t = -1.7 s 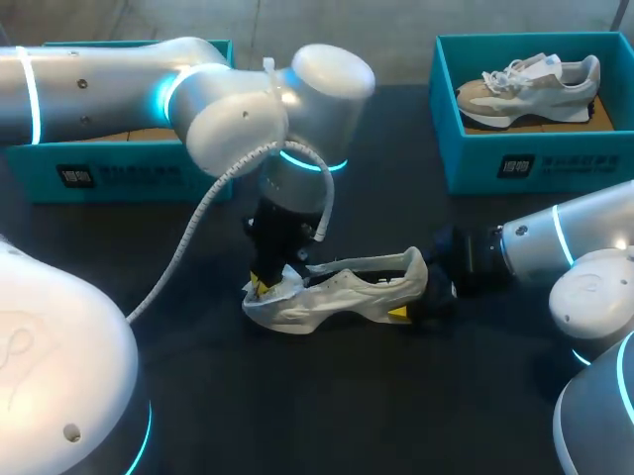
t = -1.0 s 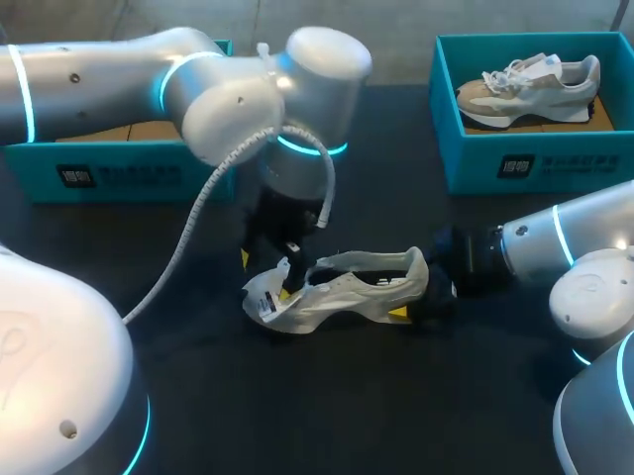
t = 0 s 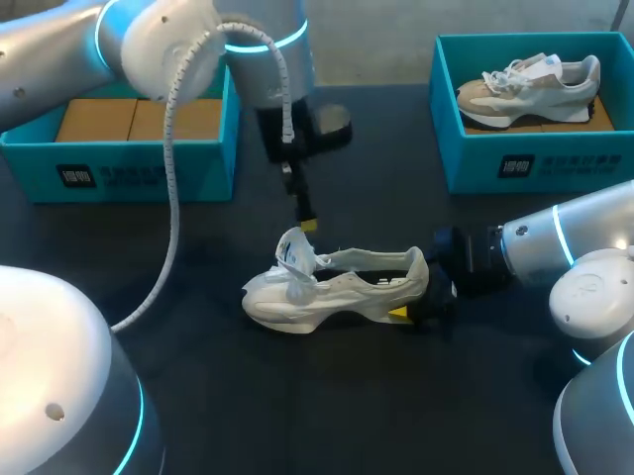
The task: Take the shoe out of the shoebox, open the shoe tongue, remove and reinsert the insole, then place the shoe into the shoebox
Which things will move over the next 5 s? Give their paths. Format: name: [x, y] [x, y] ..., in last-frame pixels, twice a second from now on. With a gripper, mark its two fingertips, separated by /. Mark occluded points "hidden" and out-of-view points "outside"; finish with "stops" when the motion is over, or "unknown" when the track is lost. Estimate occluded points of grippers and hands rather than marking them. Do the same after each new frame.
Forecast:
robot's left gripper: [298, 195]/[308, 228] [334, 205]/[333, 213] [355, 243]/[355, 244] [362, 248]/[362, 248] [365, 261]/[365, 261] [372, 274]/[372, 275] [371, 284]/[370, 285] [374, 284]/[371, 297] [373, 290]/[371, 302] [370, 297]/[370, 298] [363, 283]/[363, 283]

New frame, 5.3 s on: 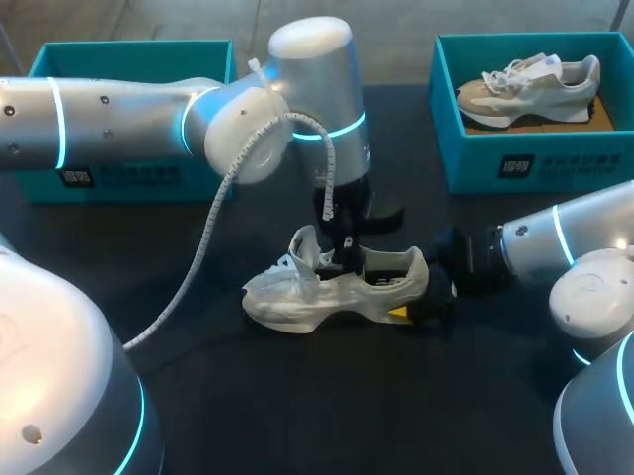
robot's left gripper: [358, 282]/[358, 282] [368, 290]/[363, 303] [373, 290]/[366, 311] [367, 299]/[365, 306] [362, 295]/[362, 297] [359, 285]/[359, 285] [373, 280]/[367, 300] [379, 277]/[367, 311] [370, 288]/[366, 303] [364, 293]/[363, 299] [363, 290]/[363, 291]

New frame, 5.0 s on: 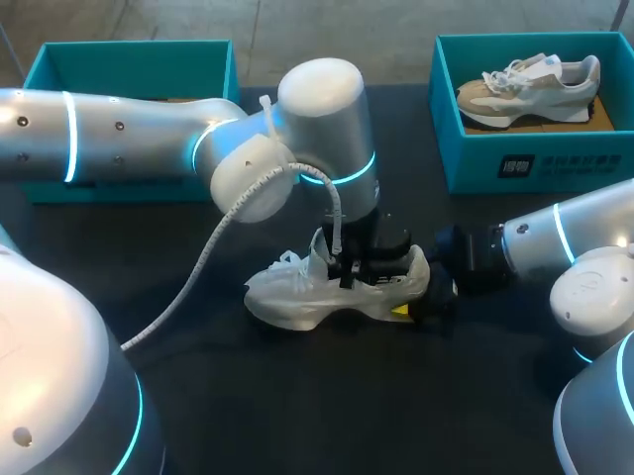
blue and black insole: [338, 294] [338, 294] [338, 294] [338, 294] [338, 292] [337, 289] [336, 282] [339, 274] [348, 270] [357, 271] [357, 271]
robot's left gripper: [363, 290]/[363, 291] [369, 281]/[365, 297] [370, 278]/[363, 303] [370, 280]/[367, 293] [368, 285]/[367, 289] [363, 282]/[362, 283] [357, 270]/[357, 270] [351, 257]/[350, 257] [371, 252]/[370, 253] [386, 253]/[379, 266] [389, 243]/[369, 284]

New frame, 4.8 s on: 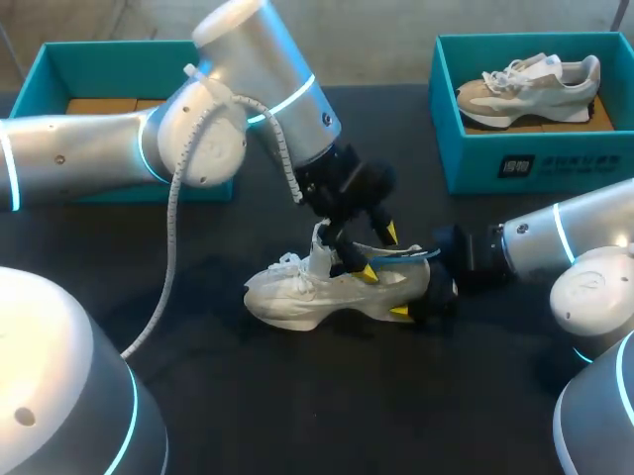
blue and black insole: [357, 271] [357, 271] [357, 271] [357, 270] [363, 261] [371, 239] [397, 207] [394, 192] [390, 171] [378, 142] [393, 129]
robot's left gripper: [390, 246]/[374, 278] [392, 242]/[377, 283] [393, 247]/[384, 276] [392, 259]/[390, 268] [399, 251]/[398, 253] [404, 226]/[403, 229] [427, 195]/[425, 198] [424, 179]/[423, 181] [421, 145]/[421, 147] [407, 101]/[407, 101] [412, 84]/[413, 84]

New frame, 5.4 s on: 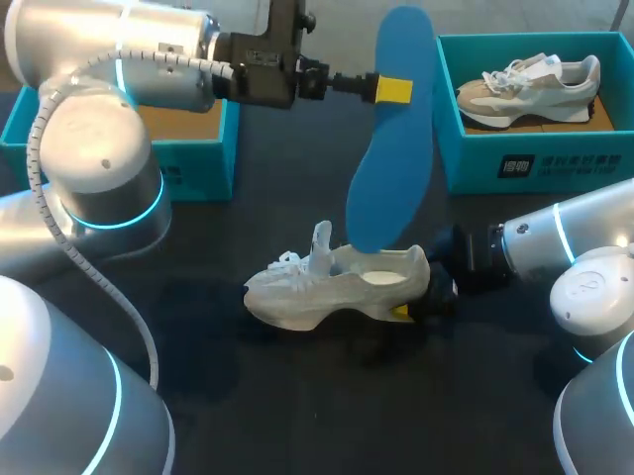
blue and black insole: [394, 135] [399, 125] [398, 140] [397, 154] [396, 166] stops
robot's left gripper: [410, 90]/[410, 90] [411, 71]/[411, 70] [421, 80]/[422, 79] [416, 92]/[416, 91] [403, 104]/[403, 104] stops
robot's right gripper: [393, 312]/[395, 275] [393, 312]/[395, 275] [393, 312]/[395, 275] [393, 312]/[395, 275] [393, 312]/[395, 275] [393, 312]/[395, 275] [393, 314]/[395, 274] [393, 314]/[395, 273] [406, 307]/[407, 267] [415, 298]/[415, 256] [412, 284]/[415, 242]

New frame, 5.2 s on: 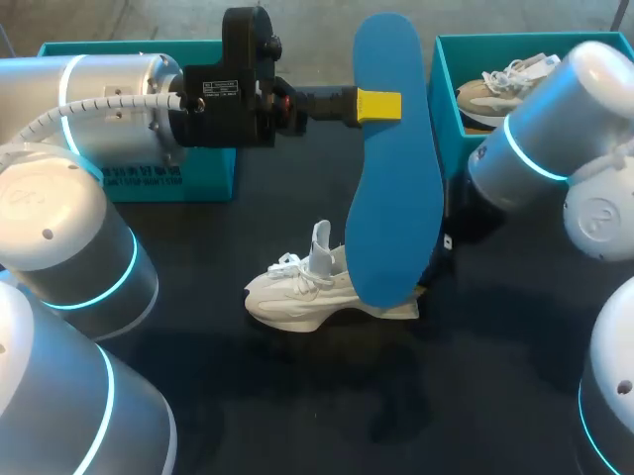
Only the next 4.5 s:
robot's right gripper: [411, 285]/[414, 242] [413, 280]/[417, 237] [411, 278]/[412, 235] [411, 280]/[411, 236] [412, 280]/[412, 236] [412, 280]/[412, 236] [399, 264]/[402, 219] [387, 265]/[384, 223] [377, 277]/[372, 243] [365, 270]/[363, 258]

